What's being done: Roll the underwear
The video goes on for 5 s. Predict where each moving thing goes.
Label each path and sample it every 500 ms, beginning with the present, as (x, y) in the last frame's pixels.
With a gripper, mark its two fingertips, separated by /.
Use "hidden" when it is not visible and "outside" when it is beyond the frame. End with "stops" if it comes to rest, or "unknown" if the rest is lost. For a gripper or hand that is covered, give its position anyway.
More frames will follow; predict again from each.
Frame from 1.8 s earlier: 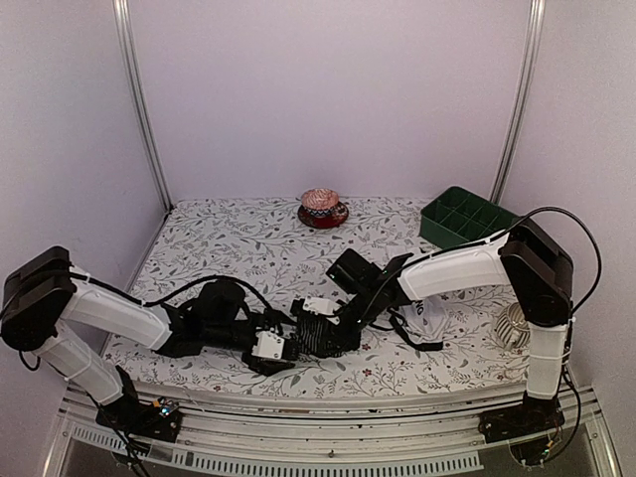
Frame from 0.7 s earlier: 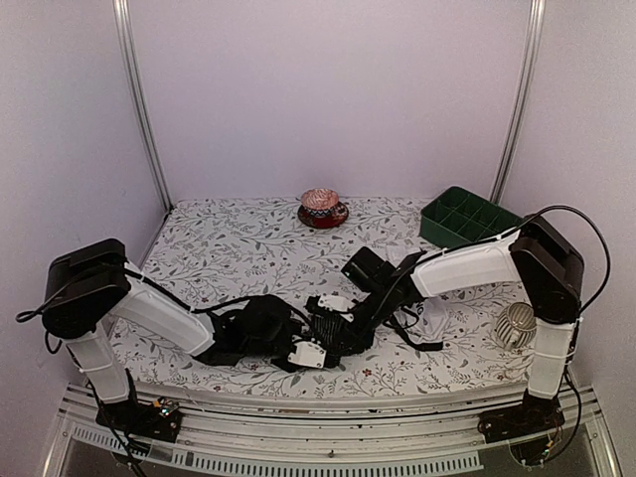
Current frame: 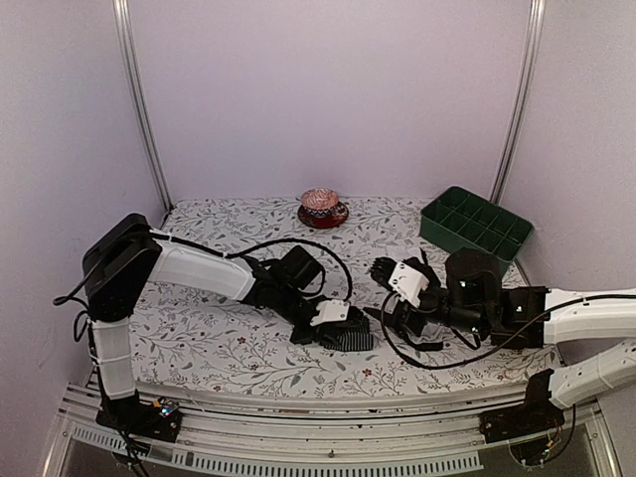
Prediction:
dark striped underwear: (347, 331) (346, 331) (345, 332) (344, 332) (344, 332) (342, 332) (338, 333) (334, 334) (335, 339) (339, 341) (344, 340)
robot's left gripper: (337, 341)/(336, 343) (338, 340)/(337, 341) (337, 339)/(337, 341) (337, 340)/(336, 341) (337, 340)/(336, 341) (327, 332)/(321, 353) (311, 319)/(307, 350) (315, 321)/(313, 353) (316, 334)/(313, 357) (323, 338)/(322, 342) (326, 339)/(325, 342)
robot's right gripper: (365, 308)/(383, 271) (350, 340)/(360, 299) (343, 362)/(344, 335) (349, 356)/(350, 333) (351, 344)/(352, 331) (346, 345)/(346, 337) (343, 344)/(345, 335) (334, 346)/(336, 338) (329, 351)/(331, 344) (334, 356)/(338, 337) (344, 349)/(354, 320)

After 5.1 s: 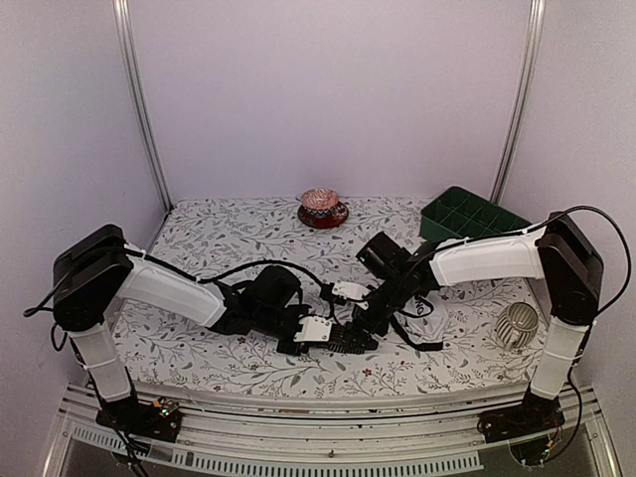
dark striped underwear: (345, 340) (345, 340) (344, 340) (358, 320) (394, 268) (430, 216) (444, 200) (440, 215) (432, 231) (420, 240) (414, 227)
white underwear with black trim: (416, 298) (416, 298) (416, 298) (416, 298) (416, 298) (416, 298) (416, 298) (416, 298) (414, 304) (411, 315) (410, 319)
green divided organizer box: (475, 232) (475, 232) (475, 232) (475, 232) (475, 232) (475, 232) (475, 232) (475, 232) (467, 241) (455, 251) (455, 252)
robot's left gripper: (326, 338)/(325, 342) (326, 339)/(325, 342) (326, 337)/(325, 341) (311, 314)/(305, 356) (305, 291)/(306, 334) (303, 292)/(307, 333) (303, 293)/(307, 334) stops
robot's right gripper: (344, 349)/(353, 319) (338, 351)/(343, 329) (340, 341)/(341, 337) (346, 331)/(348, 327) (380, 266)/(384, 264) (430, 212)/(436, 212) (445, 186)/(449, 188) (440, 208)/(445, 210) (429, 224)/(433, 225) (418, 247)/(423, 247) (408, 202)/(413, 203)

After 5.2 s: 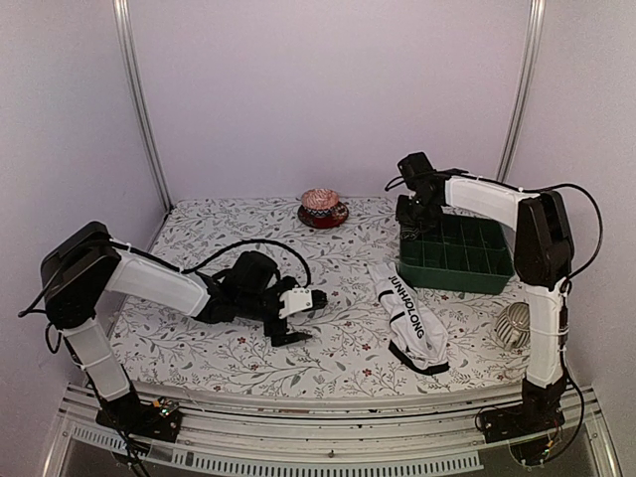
green divided organizer box: (455, 252) (455, 252) (454, 252) (453, 252) (453, 252) (453, 252) (453, 252) (453, 252) (453, 252) (453, 252) (451, 238)
robot's right gripper: (408, 220)/(413, 221) (414, 223)/(419, 224) (411, 232)/(415, 233) (408, 226)/(420, 230) (407, 219)/(426, 224) (415, 224)/(423, 226) (413, 224)/(418, 225) (412, 230)/(417, 231) (413, 189)/(435, 193) (419, 283)/(446, 286) (417, 268)/(442, 273)

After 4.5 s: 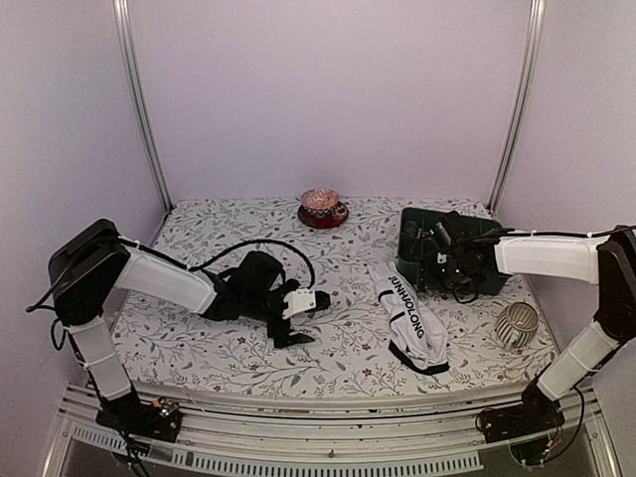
dark striped underwear: (411, 230) (413, 217) (413, 210) hidden hidden hidden hidden hidden hidden hidden (414, 208)
white underwear with black trim: (410, 319) (410, 319) (410, 319) (410, 319) (410, 319) (410, 319) (410, 322) (402, 323) (374, 326) (369, 327) (369, 327)
green divided organizer box: (453, 252) (451, 238) (449, 231) stops
robot's left gripper: (308, 301)/(312, 339) (308, 301)/(312, 339) (308, 301)/(312, 340) (309, 302)/(312, 340) (309, 302)/(312, 340) (309, 303)/(312, 341) (309, 305)/(311, 343) (305, 297)/(310, 334) (300, 287)/(304, 325) (302, 280)/(308, 311) (293, 293)/(297, 304)
robot's right gripper: (419, 283)/(446, 286) (417, 268)/(442, 273) (403, 253)/(427, 257) (367, 254)/(392, 253) (373, 257)/(395, 256) (373, 260)/(390, 260) (376, 267)/(382, 266) (355, 272)/(356, 272) (314, 282)/(319, 278) (323, 288)/(334, 279) (340, 296)/(353, 285)

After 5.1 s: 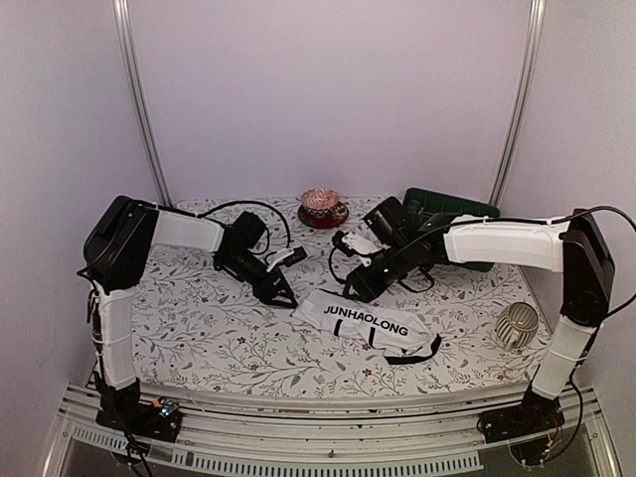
robot's left gripper: (293, 297)/(296, 306) (299, 308)/(301, 314) (302, 307)/(303, 310) (303, 310)/(305, 314) (305, 314)/(305, 314) (308, 310)/(308, 310) (304, 312)/(304, 312) stops
robot's right gripper: (345, 295)/(358, 284) (354, 300)/(368, 289) (353, 297)/(368, 287) (354, 299)/(369, 289) (344, 290)/(358, 279) (319, 298)/(324, 280) (316, 312)/(316, 292) (308, 315)/(308, 296) (306, 314)/(305, 303) (309, 319)/(308, 304) (307, 311)/(307, 310)

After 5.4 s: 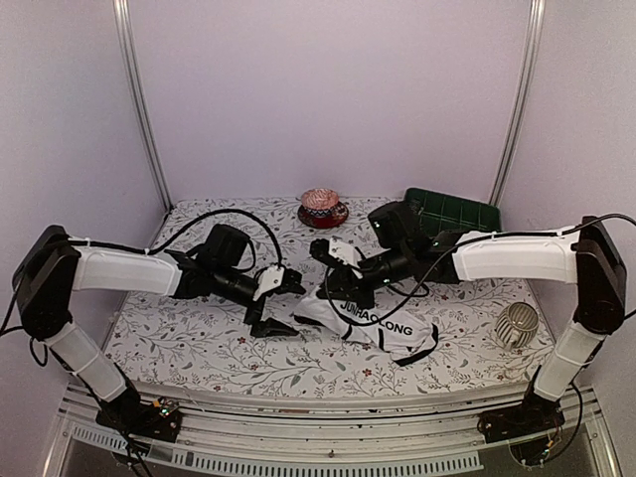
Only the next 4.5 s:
white underwear with black trim: (367, 322) (359, 316) (363, 317) (347, 295) (325, 289) (326, 338) (348, 305) (346, 247) (329, 242) (288, 278)
robot's left gripper: (304, 293)/(297, 333) (305, 300)/(301, 333) (303, 307)/(301, 319) (296, 283)/(296, 284) (254, 258)/(254, 259) (276, 272)/(276, 273) (296, 248)/(296, 249) (283, 194)/(283, 195) (272, 192)/(272, 193) (230, 185)/(230, 185)
robot's right gripper: (319, 294)/(319, 293) (337, 274)/(337, 274) (347, 273)/(347, 272) (352, 255)/(353, 255) (350, 241)/(350, 240) (338, 251)/(339, 251) (361, 229)/(361, 229) (360, 190)/(361, 190) (338, 187)/(338, 187) (320, 210)/(320, 209)

